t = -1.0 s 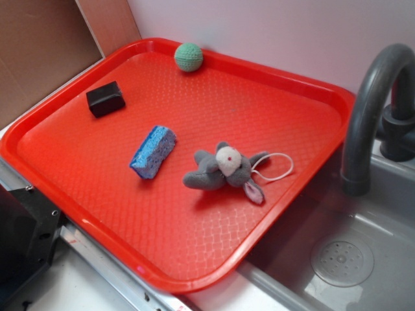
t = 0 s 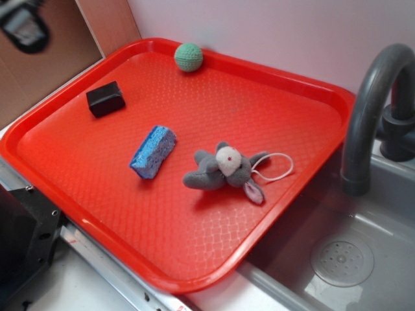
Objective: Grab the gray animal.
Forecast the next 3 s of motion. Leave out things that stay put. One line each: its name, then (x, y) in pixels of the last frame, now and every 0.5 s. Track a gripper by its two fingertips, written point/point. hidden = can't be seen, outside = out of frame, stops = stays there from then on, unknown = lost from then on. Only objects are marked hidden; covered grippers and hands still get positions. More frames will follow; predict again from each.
gray plush bunny: (224, 171) (224, 171) (224, 171) (224, 169) (224, 160) (207, 142) (156, 41)
robot's right gripper: (36, 4)/(52, 29) (167, 44)/(183, 78) (242, 110)/(252, 145) (230, 138)/(234, 174) (235, 145)/(240, 173) (217, 140)/(224, 161) (145, 29)/(169, 38)

